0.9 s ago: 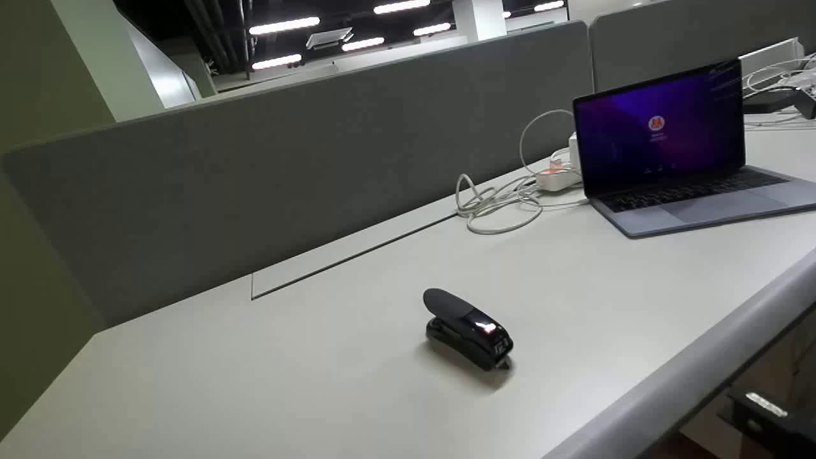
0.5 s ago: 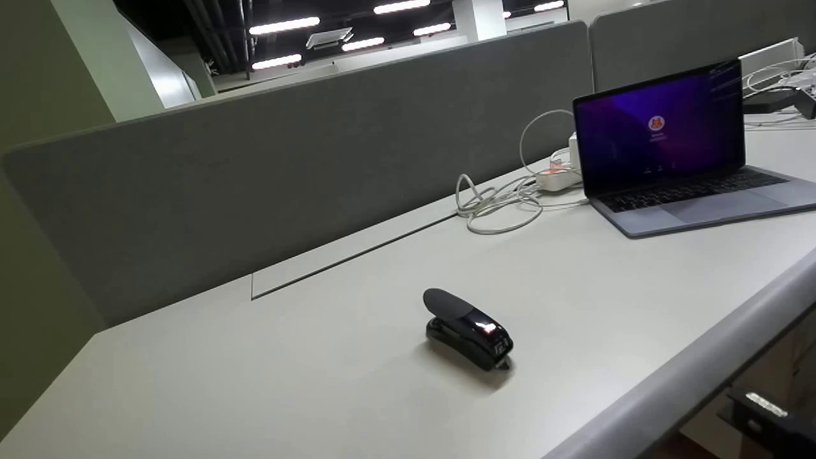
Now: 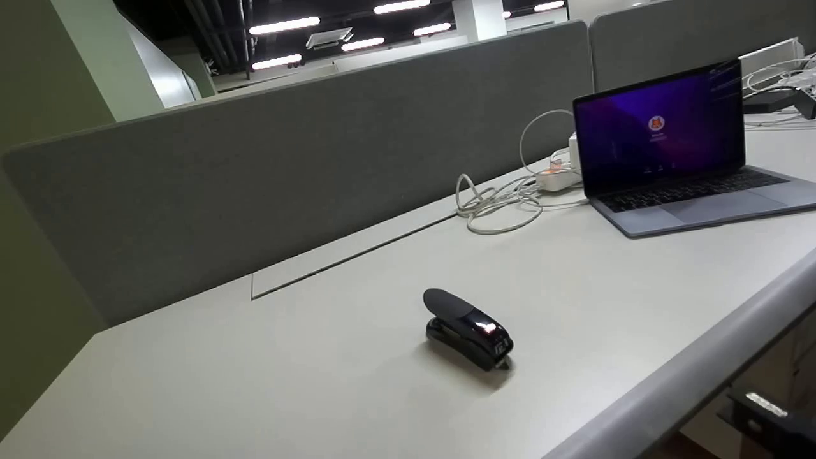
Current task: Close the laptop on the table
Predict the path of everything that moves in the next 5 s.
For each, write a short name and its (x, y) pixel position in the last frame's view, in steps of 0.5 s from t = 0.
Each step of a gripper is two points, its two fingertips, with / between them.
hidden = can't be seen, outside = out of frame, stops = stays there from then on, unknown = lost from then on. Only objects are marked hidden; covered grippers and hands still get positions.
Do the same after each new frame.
black robot gripper: outside outside outside (681, 8)/(738, 5) (667, 25)/(723, 19) (653, 43)/(707, 34) (641, 59)/(692, 48) (634, 69)/(683, 59) (630, 82)/(677, 72) (625, 89)/(672, 79) (621, 96)/(670, 85)

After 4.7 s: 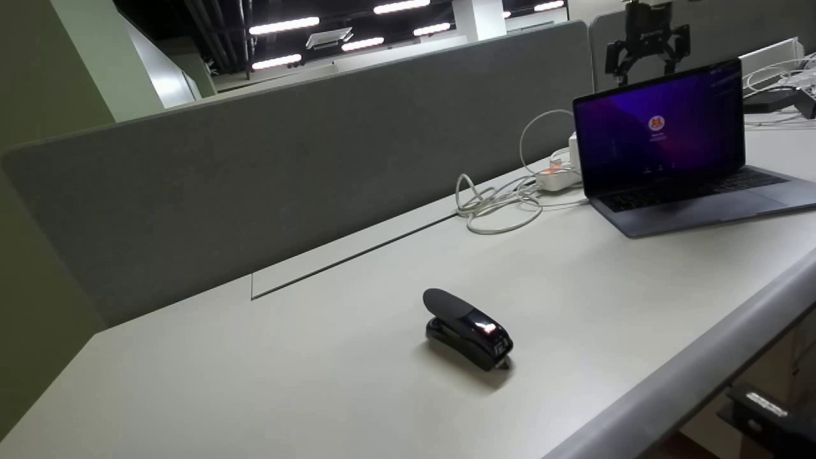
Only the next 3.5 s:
gray laptop: (680, 154) (685, 154) (690, 154) (698, 169) (705, 189) (707, 197) stops
black robot gripper: (622, 92)/(669, 82) (619, 100)/(671, 89) (616, 108)/(673, 96) (636, 138)/(700, 124) (658, 166)/(726, 155) (677, 187)/(745, 176) (689, 204)/(755, 190) (688, 206)/(753, 194)

